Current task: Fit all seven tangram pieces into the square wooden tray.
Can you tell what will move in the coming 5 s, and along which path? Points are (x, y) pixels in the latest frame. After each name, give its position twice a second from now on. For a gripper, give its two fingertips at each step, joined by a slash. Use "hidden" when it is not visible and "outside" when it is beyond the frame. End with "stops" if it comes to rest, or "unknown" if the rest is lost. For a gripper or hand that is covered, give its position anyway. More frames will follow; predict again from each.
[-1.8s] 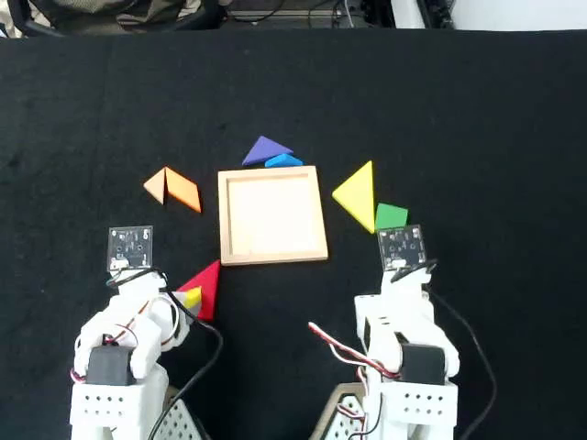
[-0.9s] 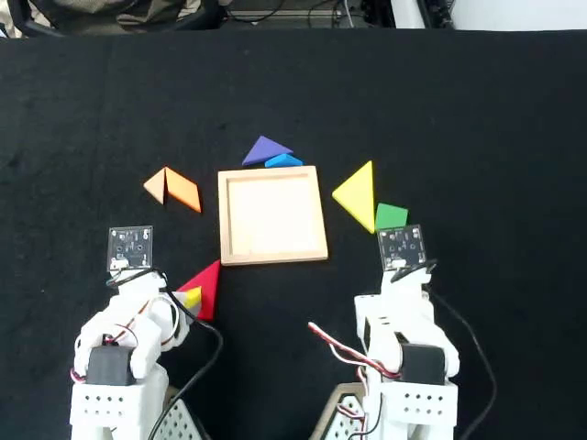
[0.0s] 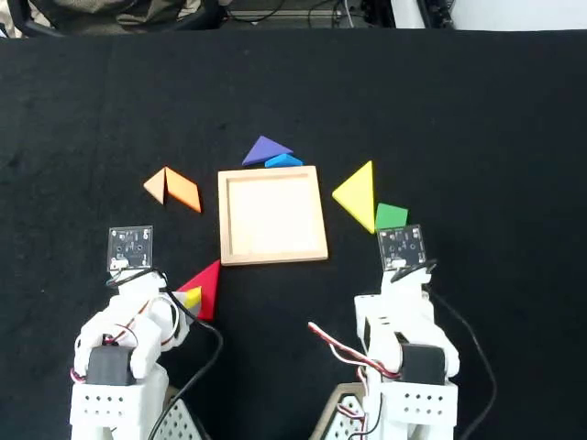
left gripper: (147, 295)/(200, 290) (147, 295)/(200, 290) (147, 295)/(200, 290) (147, 295)/(200, 289) (147, 292)/(201, 285) (143, 276)/(198, 266) (140, 271)/(185, 272) (161, 274)/(198, 295) (183, 282)/(226, 310) (185, 290)/(220, 325) (188, 294)/(220, 333)
right gripper: (385, 298)/(398, 298) (385, 298)/(398, 298) (385, 298)/(398, 298) (385, 298)/(398, 298) (385, 298)/(398, 298) (385, 298)/(398, 298) (386, 291)/(398, 290) (384, 277)/(396, 275) (379, 273)/(392, 271) stops

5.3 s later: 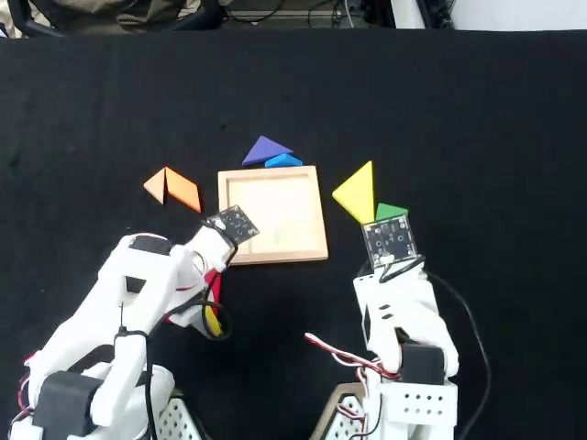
red triangle: (200, 301) (200, 302) (198, 298) (197, 276) (220, 224) (255, 194) (254, 206) (253, 214) (253, 214) (251, 214) (239, 219)
left gripper: (190, 294)/(220, 334) (191, 291)/(223, 328) (192, 290)/(219, 321) (191, 268)/(222, 293) (212, 215)/(252, 224) (244, 187)/(286, 184) (240, 192)/(276, 189) (245, 195)/(278, 193) (274, 197)/(308, 200) (276, 207)/(290, 209) (260, 203)/(274, 205)

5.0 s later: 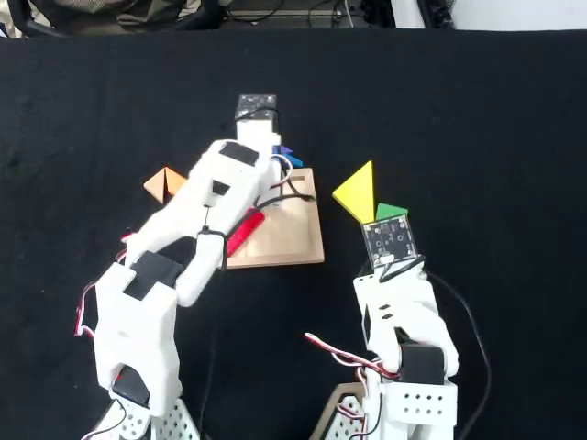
left gripper: (260, 203)/(274, 205) (268, 147)/(289, 148) (220, 186)/(240, 183) (173, 226)/(190, 217) (144, 248)/(160, 236) (145, 247)/(160, 235) stops
right gripper: (379, 273)/(392, 271) (379, 273)/(392, 271) (382, 244)/(394, 240) (384, 215)/(397, 209) (384, 197)/(397, 192) (380, 202)/(392, 198) (377, 200)/(389, 195) (373, 177)/(384, 171) (370, 193)/(381, 185) (367, 218)/(377, 210) (363, 243)/(374, 234)

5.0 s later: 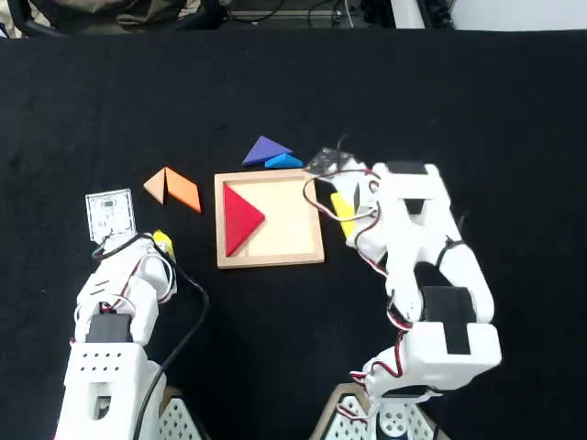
yellow triangle: (353, 205) (351, 198) (349, 194) (349, 198) (349, 209) (353, 216) (350, 235) (349, 251) stops
green square: hidden hidden (396, 234) (396, 234) (396, 234) (395, 235) (400, 246) (404, 257) (404, 258) stops
right gripper: (363, 243)/(374, 234) (353, 226)/(364, 217) (349, 204)/(359, 195) (351, 189)/(360, 181) (350, 193)/(357, 184) (382, 199)/(389, 192) (374, 220)/(382, 212) (378, 239)/(386, 227) (362, 265)/(359, 233) (365, 266)/(349, 226) (360, 267)/(348, 231)

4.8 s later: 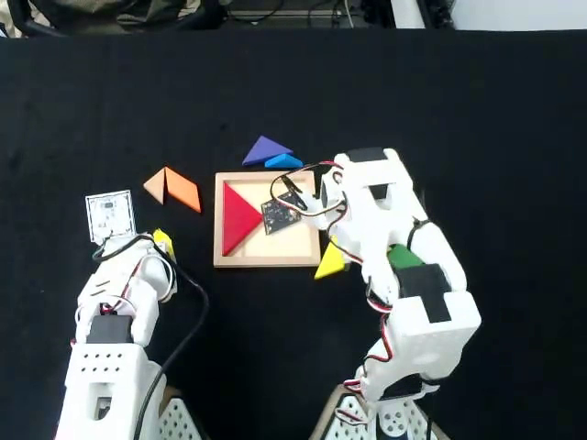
yellow triangle: (349, 251) (349, 252) (344, 246) (337, 244) (336, 246) (336, 250) (336, 250) (339, 254) (349, 264) (354, 269) (354, 269)
green square: (405, 261) (406, 264) (409, 264) (412, 263) (416, 262) (419, 262) hidden hidden hidden (420, 262) hidden
right gripper: (360, 267)/(348, 230) (360, 267)/(349, 233) (361, 260)/(351, 232) (358, 254)/(353, 231) (356, 242)/(353, 221) (354, 229)/(353, 210) (342, 236)/(345, 220) (342, 245)/(348, 231) (364, 249)/(370, 237) (374, 251)/(379, 233) (366, 281)/(366, 246)

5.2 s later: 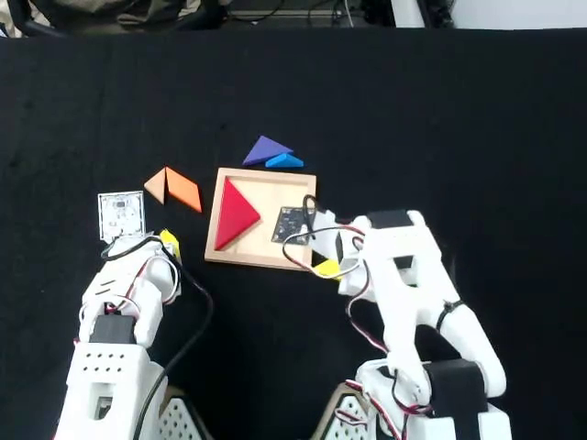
yellow triangle: (354, 269) (354, 269) (354, 266) (356, 257) (355, 257) (351, 257) (317, 245) (266, 235) (271, 236) (271, 236) (266, 240)
right gripper: (363, 292)/(361, 251) (360, 289)/(360, 246) (359, 281)/(360, 242) (361, 273)/(361, 235) (361, 272)/(359, 234) (358, 271)/(355, 232) (325, 259)/(321, 221) (271, 248)/(267, 213) (272, 249)/(267, 213) (285, 221)/(279, 198) (289, 227)/(283, 208)

